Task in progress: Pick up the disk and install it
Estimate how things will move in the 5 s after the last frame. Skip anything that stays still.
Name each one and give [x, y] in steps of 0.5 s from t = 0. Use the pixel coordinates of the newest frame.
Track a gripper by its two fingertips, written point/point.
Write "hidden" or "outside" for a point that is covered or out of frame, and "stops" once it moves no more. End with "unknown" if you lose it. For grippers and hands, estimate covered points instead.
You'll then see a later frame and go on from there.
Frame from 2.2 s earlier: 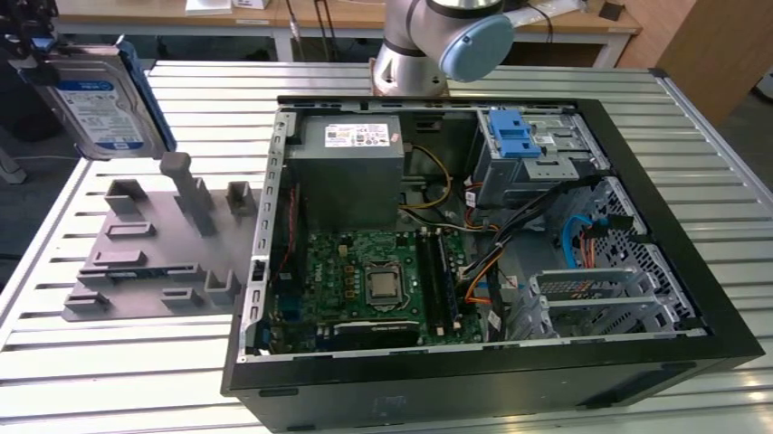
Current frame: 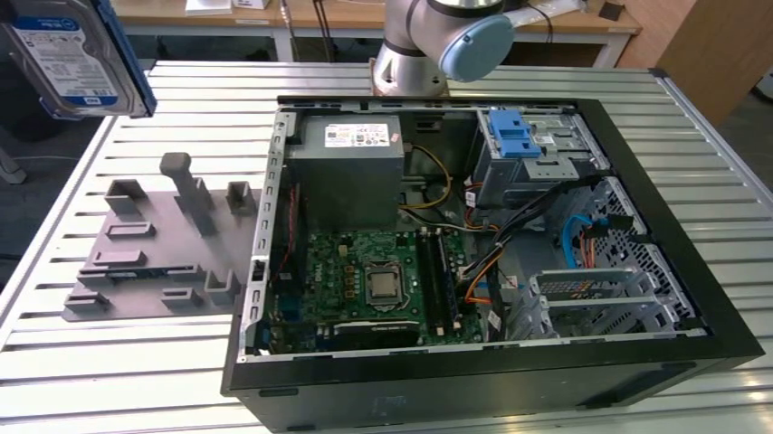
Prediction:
hard disk in blue caddy: [76, 54] [70, 43] [64, 32] [58, 24] [54, 28] [50, 31] [51, 39] [64, 42] [83, 42] [91, 47] [99, 53]
gripper: [21, 12]/[8, 26] outside outside outside outside outside outside outside outside/[0, 2] outside/[28, 3] outside/[24, 12]

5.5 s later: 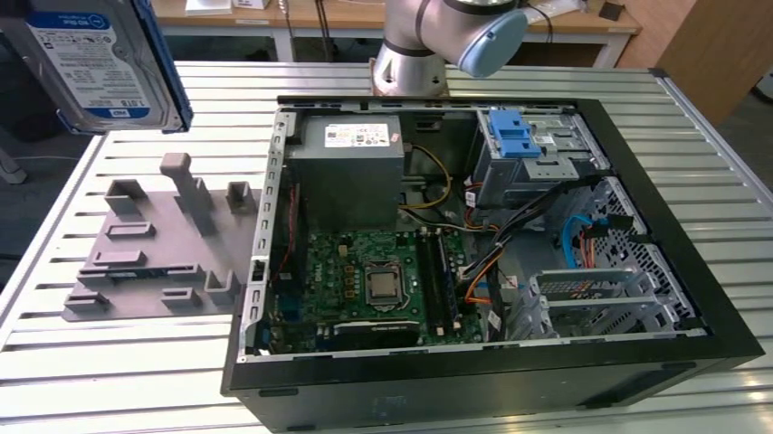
hard disk in blue caddy: [106, 58] [122, 61] [137, 65] [152, 69] [169, 73] [185, 76] [198, 80] [213, 85] [229, 89] [248, 92] [266, 96]
gripper: [38, 4]/[22, 21] [55, 8]/[40, 25] [76, 11]/[63, 29] [97, 14]/[84, 32] [115, 18]/[103, 36] [132, 21]/[121, 40] [146, 26]/[136, 45] [162, 31]/[153, 50] [181, 35]/[173, 55] [202, 38]/[195, 58] [221, 41]/[215, 61]

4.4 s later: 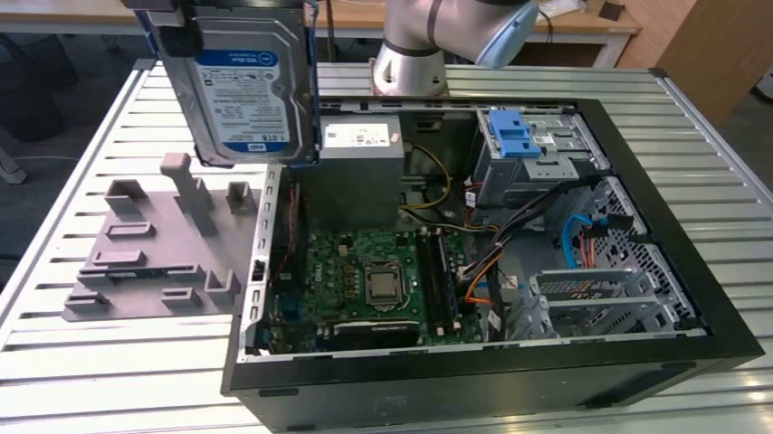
hard disk in blue caddy: [244, 92] [263, 95] [280, 100] [298, 103] [319, 106] [347, 107] [374, 109] [402, 110] [431, 112] [456, 114] [477, 115]
gripper: [198, 37]/[190, 57] [218, 40]/[212, 61] [234, 44]/[229, 65] [251, 49]/[247, 70] [271, 53]/[268, 74] [298, 56]/[296, 78] [328, 58]/[329, 80] [359, 60]/[361, 81] [389, 61]/[393, 82] [417, 62]/[422, 84] [440, 64]/[447, 85]

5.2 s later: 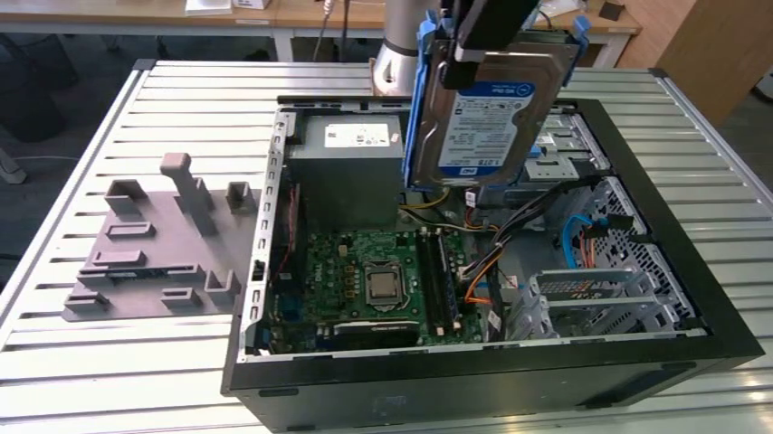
hard disk in blue caddy: [486, 116] [492, 125] [498, 134] [504, 147] [508, 158] [509, 160] [512, 171] [521, 182] [534, 193] [550, 203] [566, 213]
gripper: [448, 65]/[455, 86] [455, 71]/[463, 92] [459, 83]/[467, 105] [462, 96]/[471, 120] [465, 104]/[473, 129] [465, 105]/[474, 130] [467, 112]/[476, 139] [472, 129]/[481, 157] [492, 139]/[503, 168] [512, 149]/[524, 179] [524, 166]/[537, 196]

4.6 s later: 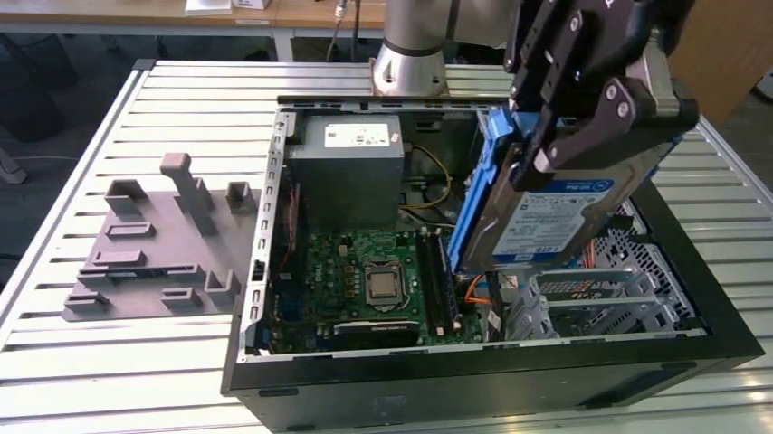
hard disk in blue caddy: [553, 205] [570, 214] [581, 220] [588, 223] [600, 226] [612, 229] [618, 230] [623, 231] [631, 232] [635, 234] [637, 236]
gripper: [513, 153]/[525, 183] [529, 167]/[542, 198] [550, 172]/[565, 202] [554, 176]/[569, 206] [569, 180]/[584, 211] [585, 182]/[602, 212] [592, 183]/[609, 213] [598, 184]/[615, 214] [609, 186]/[626, 216] [614, 188]/[631, 217] [618, 189]/[636, 219]

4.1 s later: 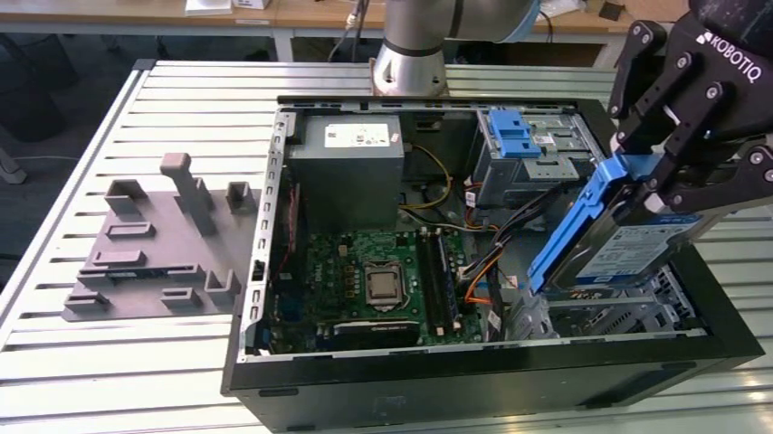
hard disk in blue caddy: [633, 233] [635, 234] [638, 236] [640, 238] [643, 240] [640, 243] [636, 247] [633, 251] [629, 255] [622, 261] [583, 306]
gripper: [610, 187]/[627, 216] [615, 188]/[632, 218] [619, 190]/[637, 219] [622, 192]/[639, 221] [624, 194]/[641, 223] [622, 197]/[638, 226] [619, 200]/[636, 229] [616, 205]/[632, 233] [612, 210]/[628, 238] [607, 216]/[622, 244] [601, 218]/[619, 254]

